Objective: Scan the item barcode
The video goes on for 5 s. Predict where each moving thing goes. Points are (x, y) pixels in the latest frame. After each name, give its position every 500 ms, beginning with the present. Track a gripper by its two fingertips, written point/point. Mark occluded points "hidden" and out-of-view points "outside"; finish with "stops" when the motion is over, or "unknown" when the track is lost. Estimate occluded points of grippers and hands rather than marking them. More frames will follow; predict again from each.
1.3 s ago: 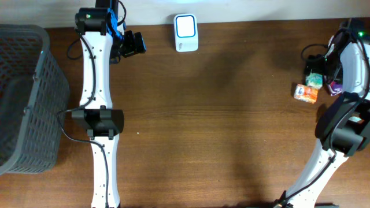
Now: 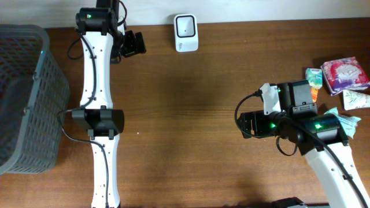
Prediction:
robot's left gripper: (120, 60)/(145, 51) (120, 61)/(145, 52) (120, 61)/(145, 52) (120, 61)/(145, 52) (120, 61)/(145, 52) (126, 76)/(153, 72) (105, 136)/(135, 134) (95, 131)/(126, 130) (92, 133)/(123, 131) stops
robot's right gripper: (238, 123)/(265, 118) (261, 133)/(292, 129) (257, 125)/(287, 120) (256, 128)/(285, 122) stops

